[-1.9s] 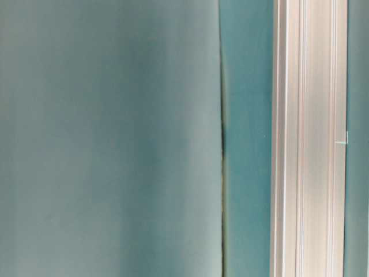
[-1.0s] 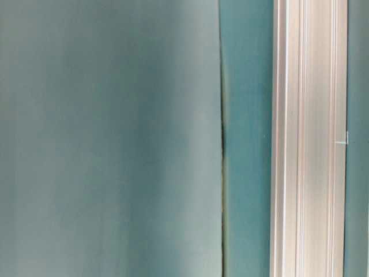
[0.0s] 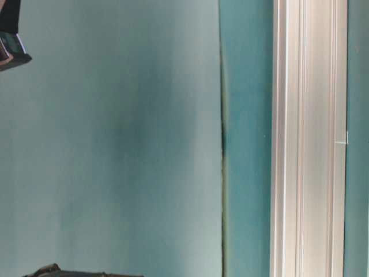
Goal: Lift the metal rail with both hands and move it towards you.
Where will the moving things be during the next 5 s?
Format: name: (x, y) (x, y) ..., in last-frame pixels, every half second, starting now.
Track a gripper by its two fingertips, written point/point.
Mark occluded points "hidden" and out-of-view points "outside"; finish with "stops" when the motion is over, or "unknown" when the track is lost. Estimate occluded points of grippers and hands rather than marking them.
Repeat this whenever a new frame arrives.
silver metal rail: (309, 140) (309, 140) (309, 140) (309, 140) (309, 140) (309, 140) (309, 140) (309, 140) (306, 140) (249, 139) (143, 138)
left gripper: (143, 276)/(143, 276) (172, 276)/(172, 276) (204, 276)/(204, 276) (254, 275)/(247, 276) (294, 274)/(280, 275) (301, 274)/(289, 271) (306, 275)/(295, 271) (306, 276)/(297, 275) (303, 276)/(294, 276) (246, 276)/(238, 276) outside
right gripper: outside (193, 2)/(187, 0) (202, 4)/(196, 0) (237, 5)/(231, 0) (274, 4)/(266, 1) (294, 1)/(283, 4) (306, 0)/(296, 4) (307, 0)/(299, 0) (304, 0)/(296, 1) (245, 0)/(237, 0) outside

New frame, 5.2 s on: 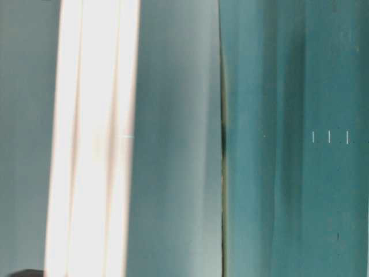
silver metal rail: (93, 137) (3, 132) hidden hidden (84, 129) (131, 131) (214, 135) (297, 138) (314, 140) (325, 140) (327, 140)
left gripper: outside outside outside outside (108, 275)/(95, 265) (150, 276)/(137, 267) (221, 276)/(211, 270) (293, 276)/(285, 273) (308, 276)/(299, 275) (319, 276)/(310, 274) (320, 276)/(311, 274)
right gripper: outside outside outside outside outside outside outside (292, 0)/(284, 0) (309, 0)/(300, 0) (321, 0)/(312, 0) (324, 0)/(315, 0)

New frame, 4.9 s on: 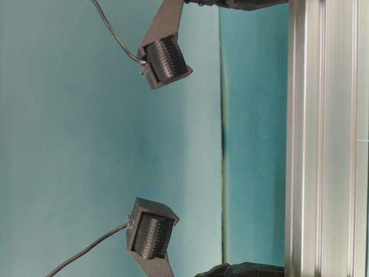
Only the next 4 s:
left gripper: (320, 276)/(311, 274) (320, 276)/(311, 274) (320, 276)/(309, 275) (314, 276)/(302, 275) (305, 276)/(292, 272) (261, 268)/(247, 274) (168, 253)/(159, 276) (85, 256)/(82, 276) (42, 266)/(37, 276)
right gripper: (324, 0)/(315, 0) (324, 0)/(315, 0) (324, 0)/(312, 0) (317, 0)/(305, 2) (306, 0)/(295, 4) (259, 6)/(259, 4) (168, 13)/(176, 1) (121, 12)/(121, 0) outside

